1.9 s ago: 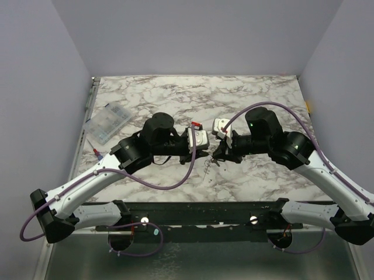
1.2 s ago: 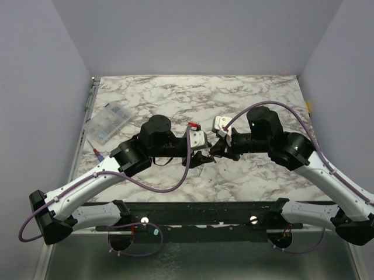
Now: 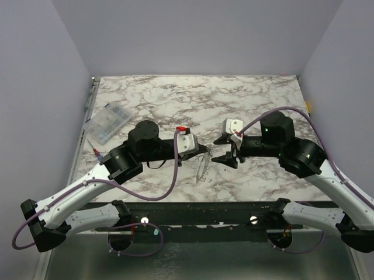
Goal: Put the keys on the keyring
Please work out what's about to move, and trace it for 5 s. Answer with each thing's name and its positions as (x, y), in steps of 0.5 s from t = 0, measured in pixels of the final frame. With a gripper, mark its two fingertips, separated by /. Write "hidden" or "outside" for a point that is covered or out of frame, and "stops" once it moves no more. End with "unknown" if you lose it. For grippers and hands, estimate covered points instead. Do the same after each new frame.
grey metal keyring plate: (203, 166) (202, 163) (204, 167) (201, 166) (197, 166) (195, 164) (197, 160) (200, 157) stops
black-headed key: (209, 153) (206, 153) (207, 150) (206, 148) (205, 149) (205, 148) (205, 146) (206, 144) (206, 146) (205, 147) (204, 149)
robot's left gripper: (208, 149)/(208, 149) (206, 148)/(206, 148) (204, 147)/(204, 147) (204, 146)/(204, 146) (204, 145)/(204, 145) (203, 144)/(204, 150) (192, 128)/(199, 145) (197, 137)/(201, 150) (201, 138)/(203, 146) (205, 144)/(205, 144) (202, 142)/(202, 142)
robot's right gripper: (211, 159)/(213, 143) (209, 157)/(211, 144) (205, 154)/(206, 144) (203, 151)/(203, 144) (201, 147)/(201, 147) (201, 149)/(201, 149) (202, 142)/(202, 142) (204, 144)/(204, 144) (204, 145)/(204, 145) (204, 145)/(204, 145) (211, 155)/(212, 140)

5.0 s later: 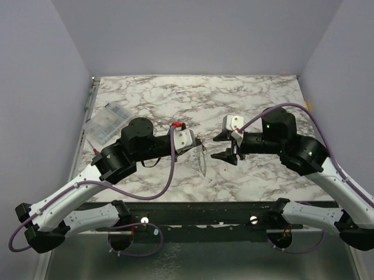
grey metal keyring plate: (201, 159) (198, 153) (194, 141) (197, 146) (200, 157) (199, 155) (201, 158) (198, 159) (195, 159) (198, 157) (199, 157)
black-headed key: (204, 149) (204, 147) (203, 146) (204, 149) (205, 154) (204, 144) (205, 146) (205, 144) (205, 141) (205, 141) (202, 140)
robot's right gripper: (211, 155)/(212, 140) (204, 152)/(205, 137) (200, 148)/(200, 143) (202, 152)/(204, 141) (203, 154)/(205, 144) (202, 150)/(204, 140) (201, 144)/(201, 144) (203, 138)/(203, 138) (204, 142)/(204, 142) (205, 140)/(205, 140) (201, 142)/(201, 142)

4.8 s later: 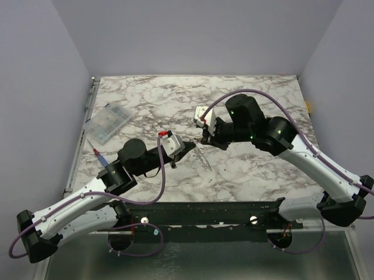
grey metal keyring plate: (202, 156) (195, 157) (197, 156) (197, 156) (199, 153) (195, 152) (172, 139) (182, 156) (186, 162) stops
black-headed key: (202, 141) (202, 140) (202, 139) (202, 138) (202, 138) (199, 135) (175, 128) (197, 159) (206, 168) (209, 170) (211, 169)
robot's left gripper: (196, 145)/(196, 145) (194, 140)/(194, 140) (195, 140)/(195, 140) (196, 139)/(196, 139) (192, 133)/(199, 144) (172, 134)/(188, 154) (151, 140)/(170, 154) (148, 139)/(168, 153) (151, 140)/(171, 153) (152, 140)/(172, 153) (158, 142)/(177, 153)
robot's right gripper: (201, 141)/(201, 141) (202, 142)/(202, 142) (203, 140)/(203, 140) (203, 139)/(203, 139) (203, 138)/(203, 138) (202, 136)/(202, 136) (182, 126)/(182, 126) (206, 161)/(206, 161) (212, 165)/(212, 165) (216, 170)/(222, 160) (207, 164)/(218, 156)

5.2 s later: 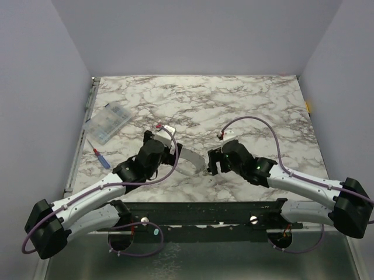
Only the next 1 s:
robot's left gripper: (158, 141)/(177, 150) (132, 134)/(154, 135) (120, 132)/(142, 129)
robot's right gripper: (209, 163)/(226, 157) (230, 139)/(250, 142) (240, 117)/(261, 122)

